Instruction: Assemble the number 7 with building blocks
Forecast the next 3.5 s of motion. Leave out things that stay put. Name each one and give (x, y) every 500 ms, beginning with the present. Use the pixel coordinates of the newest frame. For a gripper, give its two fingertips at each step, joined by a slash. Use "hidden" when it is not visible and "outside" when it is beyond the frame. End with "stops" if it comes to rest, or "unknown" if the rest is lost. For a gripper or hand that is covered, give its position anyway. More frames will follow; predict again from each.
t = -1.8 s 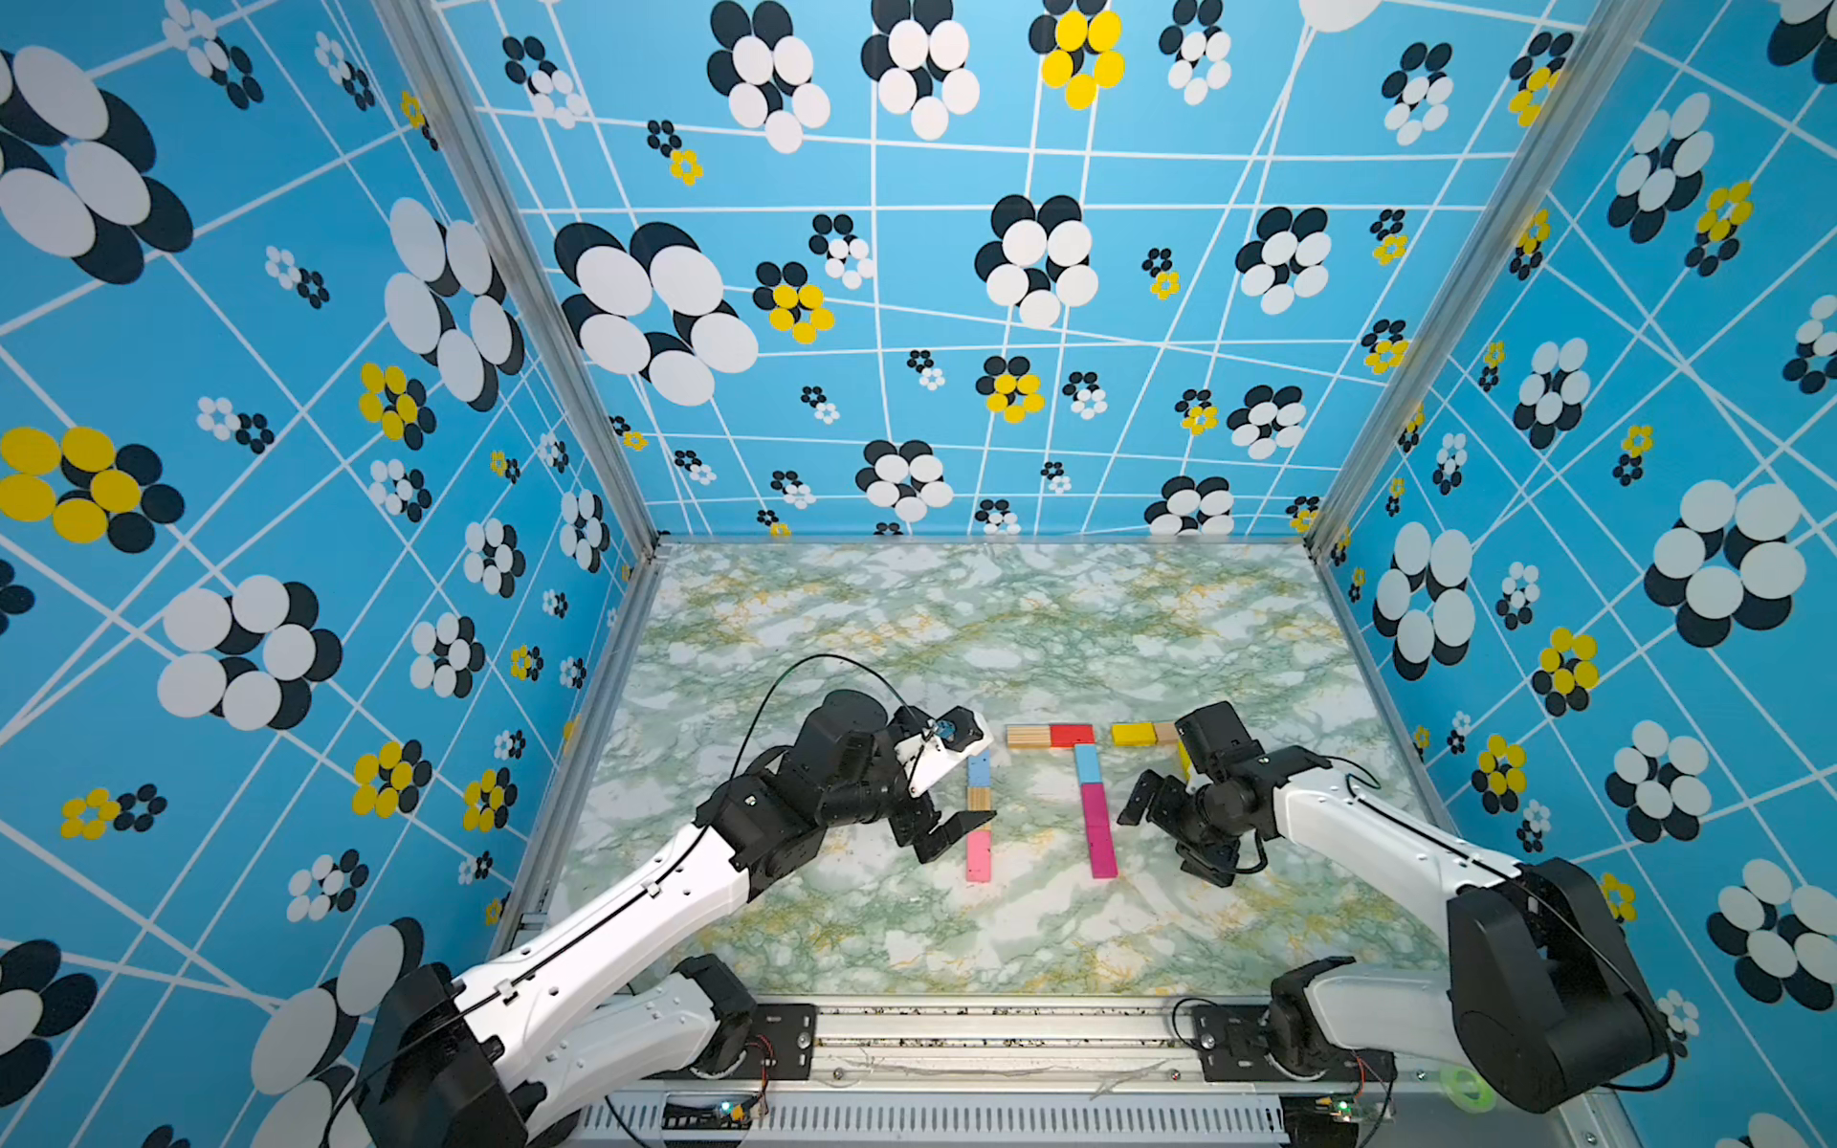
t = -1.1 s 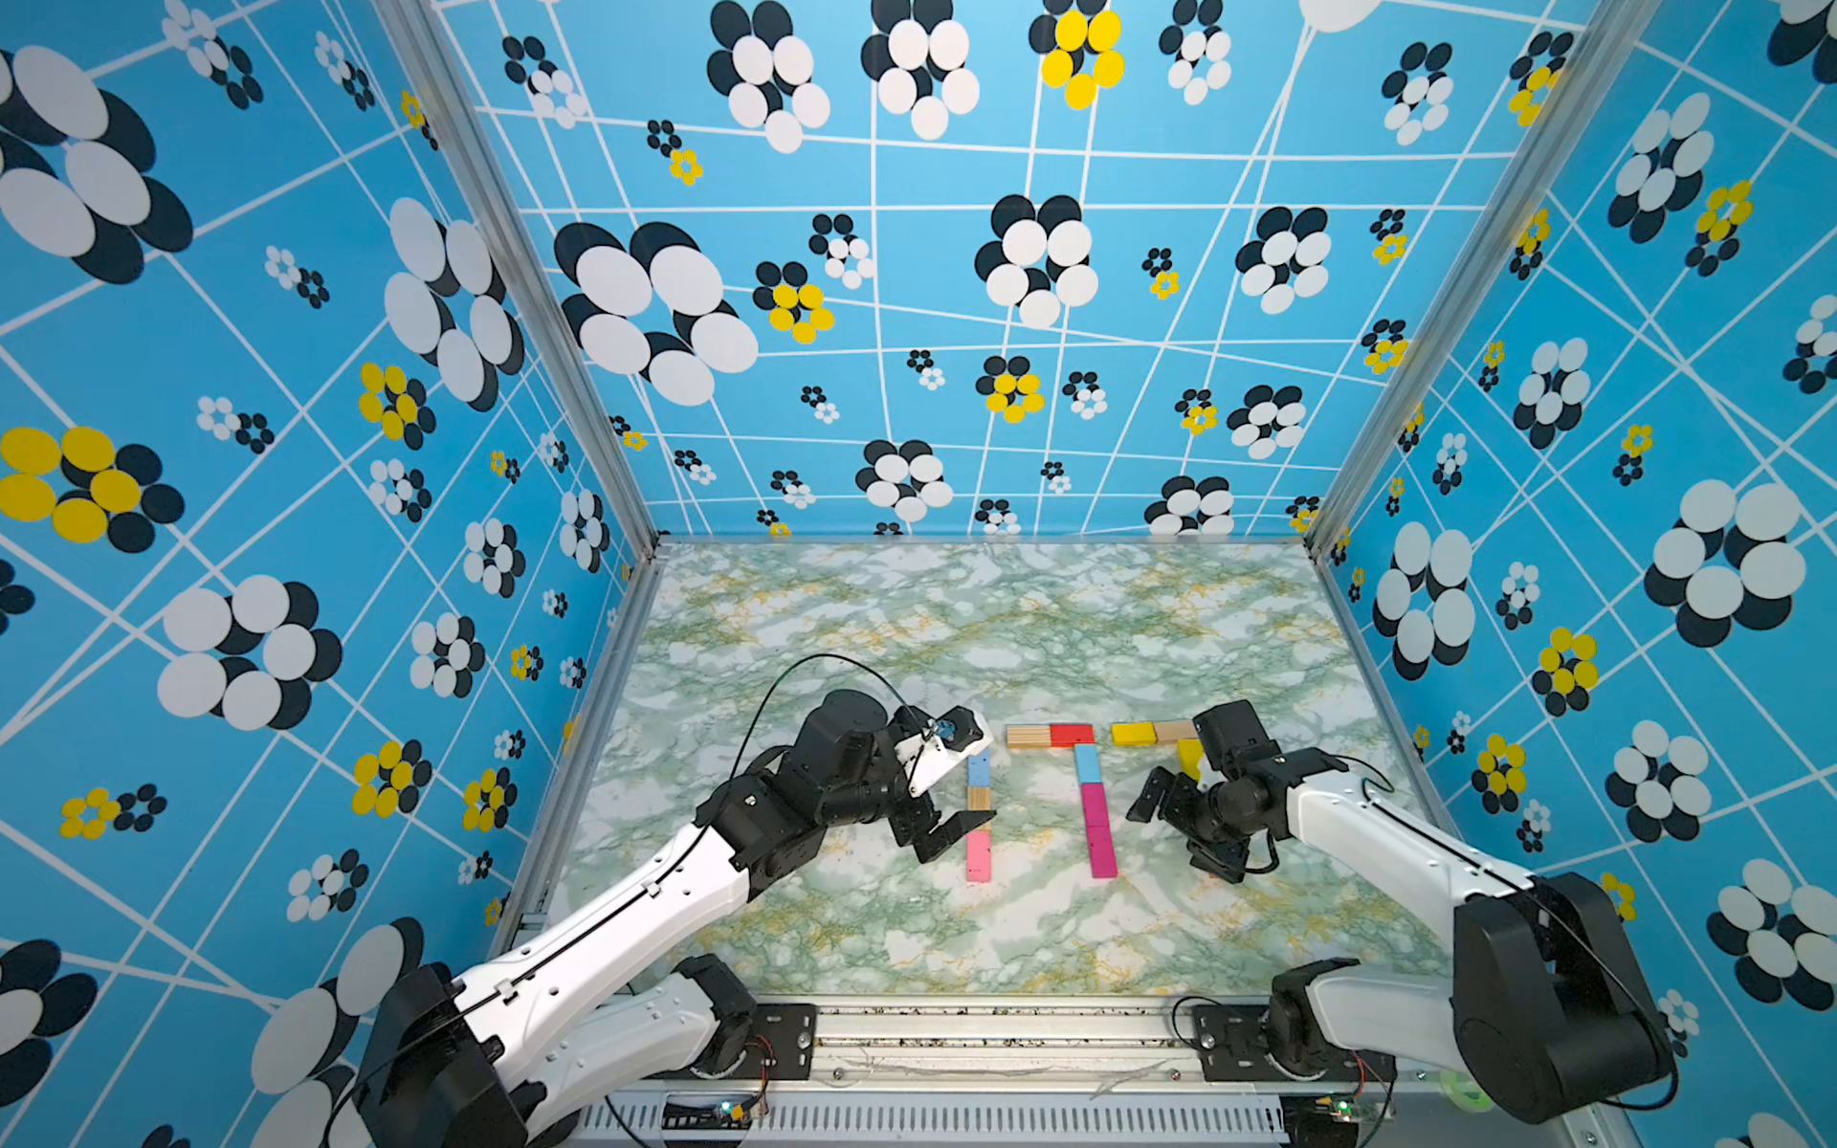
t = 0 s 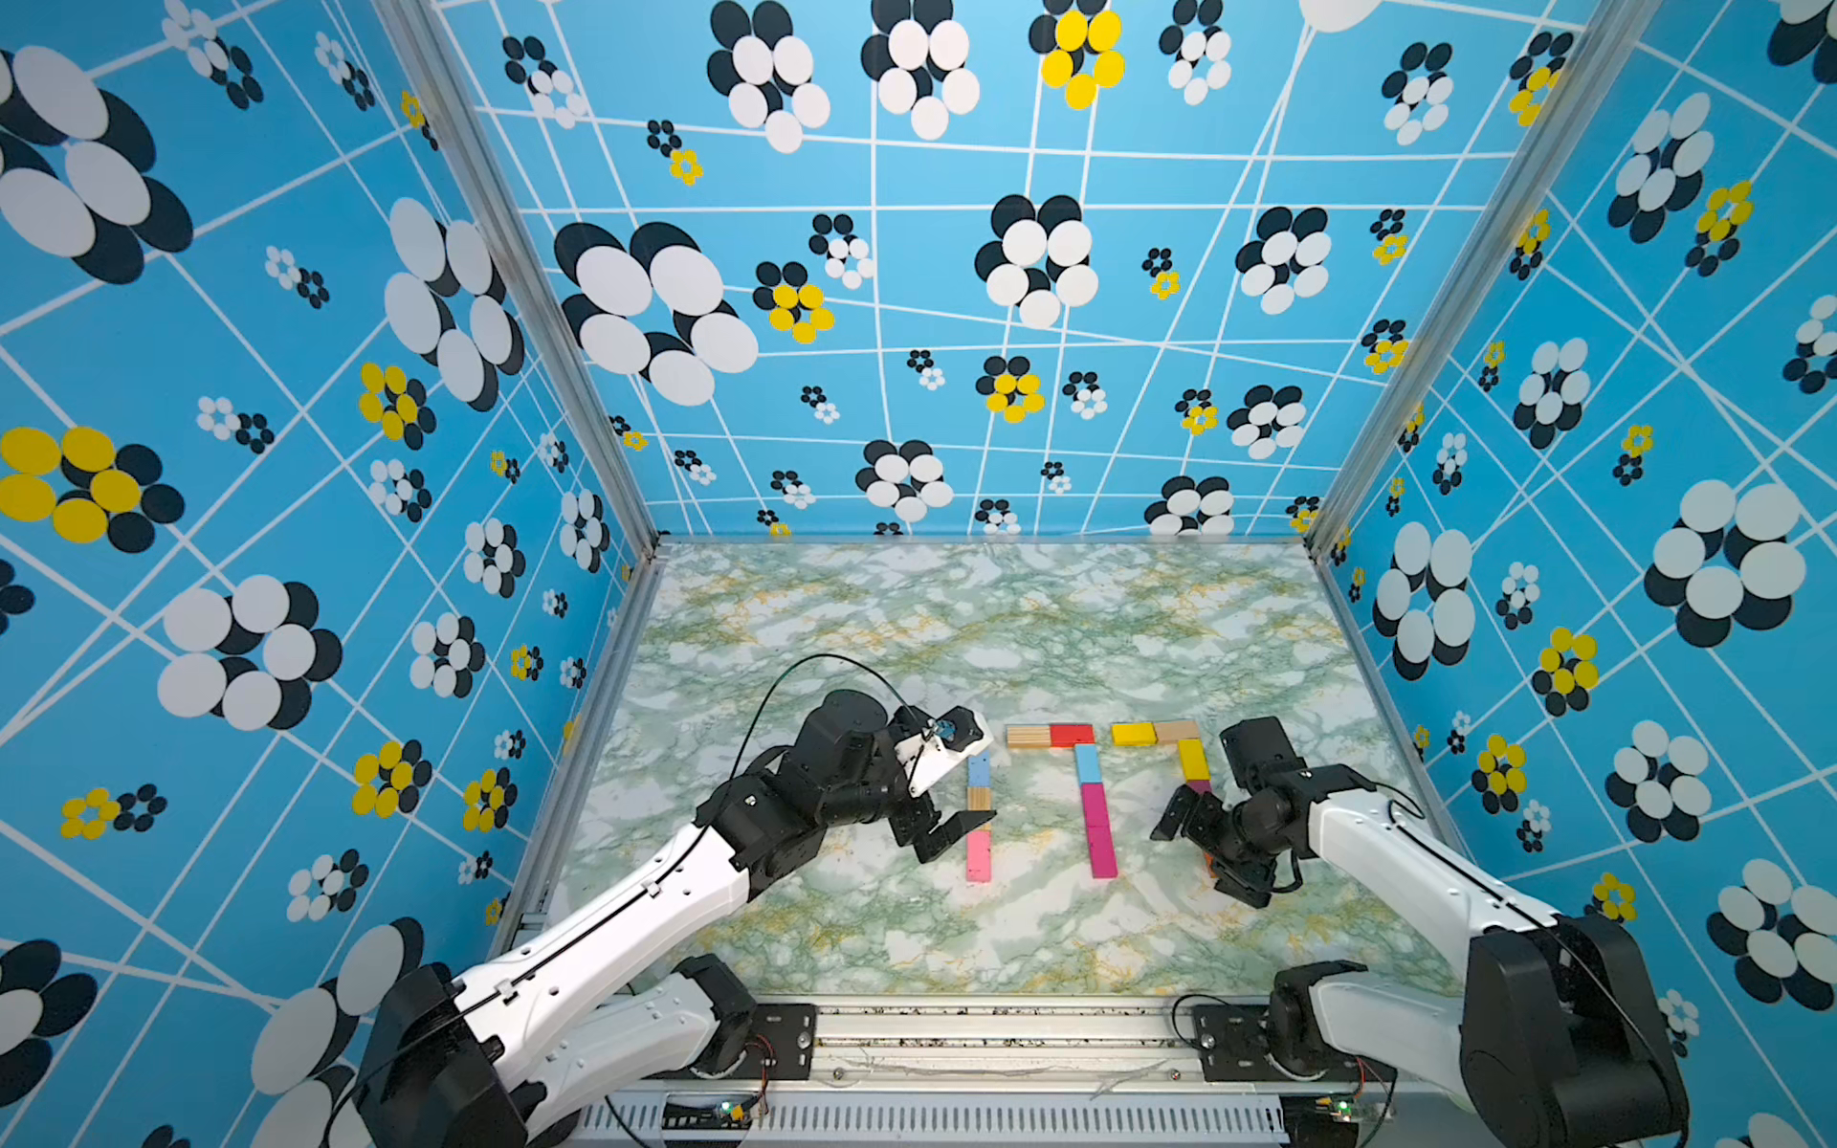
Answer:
robot's left gripper: (957, 736)/(992, 814) (957, 736)/(992, 814) (957, 736)/(992, 814) (953, 733)/(990, 810) (894, 664)/(951, 709) (726, 681)/(806, 673) (657, 716)/(736, 694) (691, 704)/(764, 694)
robot's right gripper: (1155, 836)/(1217, 885) (1155, 836)/(1216, 885) (1153, 831)/(1213, 880) (1172, 763)/(1234, 810) (1186, 629)/(1254, 663) (1203, 658)/(1278, 666) (1199, 676)/(1269, 684) (1193, 692)/(1261, 699)

